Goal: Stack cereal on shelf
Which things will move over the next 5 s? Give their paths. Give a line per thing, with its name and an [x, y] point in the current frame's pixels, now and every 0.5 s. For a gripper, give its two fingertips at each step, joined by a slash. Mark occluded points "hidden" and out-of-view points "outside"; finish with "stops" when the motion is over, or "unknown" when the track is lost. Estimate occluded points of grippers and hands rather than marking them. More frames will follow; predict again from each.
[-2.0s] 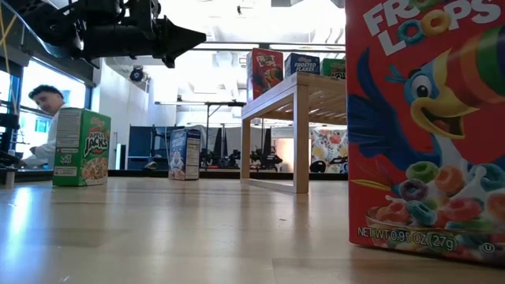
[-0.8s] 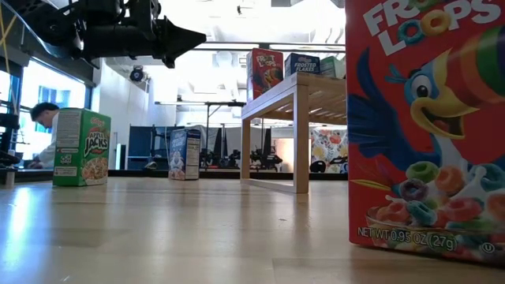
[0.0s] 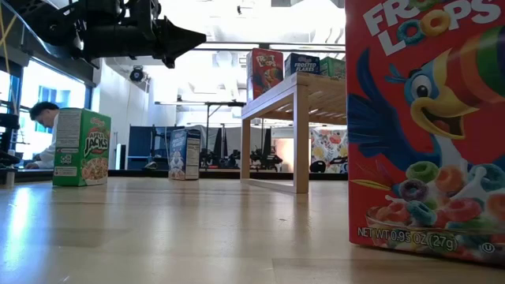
red Froot Loops box: hidden hidden hidden hidden hidden [321, 13] [305, 33] [289, 54] [279, 59] [277, 64] [275, 68]
robot's right gripper: [364, 87]/[367, 90] [453, 83]/[472, 91] [483, 120]/outside [484, 148]/outside [463, 89]/[470, 101] [329, 1]/[326, 13] [303, 54]/[298, 58] [288, 61]/[284, 62] [282, 62]/[277, 63] [277, 68]/[272, 67] [277, 40]/[273, 39]

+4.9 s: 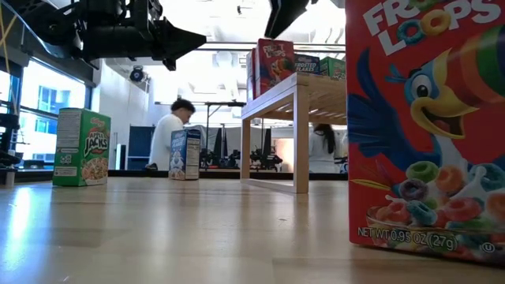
robot's left gripper: [207, 40]/[207, 40] [207, 40]/[207, 40] [207, 43]/[207, 43] [210, 67]/[210, 66] [123, 35]/[119, 29] outside outside outside outside outside outside
robot's right gripper: [272, 48]/[268, 46] [298, 37]/[296, 40] [297, 32]/[297, 33] [315, 53]/[315, 53] [316, 57]/[316, 57] [314, 60]/[313, 60] [315, 53]/[315, 53] stops

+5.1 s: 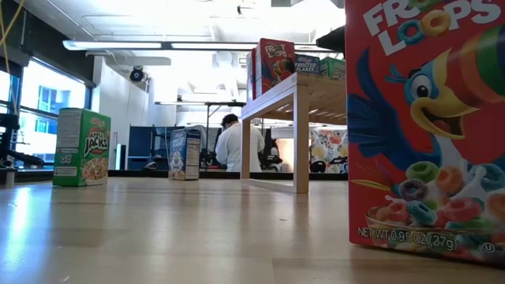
robot's left gripper: outside outside outside outside outside outside outside outside outside outside [215, 75]/[216, 65]
robot's right gripper: [316, 54]/[316, 55] [316, 55]/[316, 55] [317, 56]/[317, 56] [321, 61]/[320, 61] [326, 51]/[323, 55] [329, 50]/[322, 57] [332, 55]/[323, 63] [331, 52]/[323, 61] stops

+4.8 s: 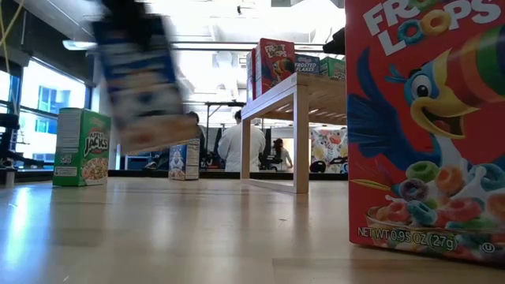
blue Frosted Flakes box: [143, 84] [228, 119] [229, 143] [228, 143] [227, 142] [226, 142] [225, 142] [222, 122] [252, 99] [290, 75] [320, 57]
robot's left gripper: [157, 64]/[154, 54] [230, 101]/[231, 94] [238, 126]/[239, 120] [223, 71]/[218, 56] [191, 77]/[188, 68] [178, 55]/[173, 47] [177, 46]/[174, 41] [177, 47]/[174, 42] [176, 47]/[173, 43] [175, 44]/[171, 39] [175, 44]/[171, 38]
robot's right gripper: [331, 51]/[323, 61] [331, 52]/[324, 63] [330, 52]/[323, 62] [335, 22]/[319, 45] [253, 58]/[254, 74] [220, 106]/[228, 112] [223, 120]/[228, 127] [219, 105]/[221, 113] outside/[254, 11] [325, 20]/[322, 24] [319, 48]/[317, 51]

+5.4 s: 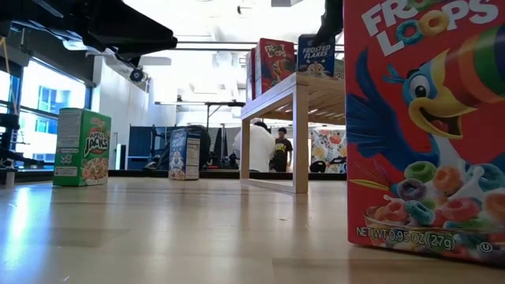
blue Frosted Flakes box: [316, 62] [313, 69] [313, 72] [312, 73] stops
robot's left gripper: [176, 41]/[172, 36] [176, 41]/[172, 36] [176, 41]/[172, 36] [183, 47]/[181, 41] [186, 50]/[185, 45] [187, 50]/[185, 45] [187, 50]/[185, 45] [199, 52]/[198, 47] [202, 49]/[201, 47] stops
robot's right gripper: [313, 56]/[312, 59] [310, 61]/[309, 63] [313, 32]/[313, 35] [339, 56]/[339, 57] [332, 61]/[332, 61] [323, 64]/[324, 64] [323, 53]/[323, 53] [350, 41]/[350, 41] [434, 51]/[433, 53] outside outside

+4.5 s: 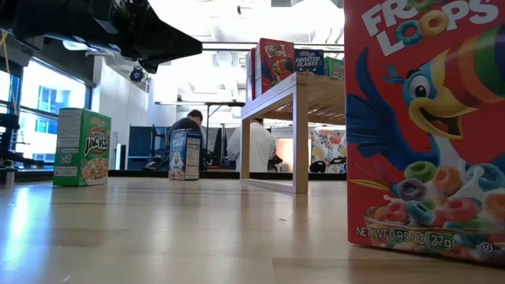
green Apple Jacks box: hidden hidden hidden hidden hidden [346, 40] [346, 52] hidden hidden [357, 68] [352, 69]
robot's right gripper: outside outside outside outside outside/[385, 3] [351, 36]/[343, 36] [349, 50]/[343, 50] [352, 48]/[346, 48] [370, 64]/[362, 62] [363, 65]/[355, 63] [361, 63]/[352, 57]

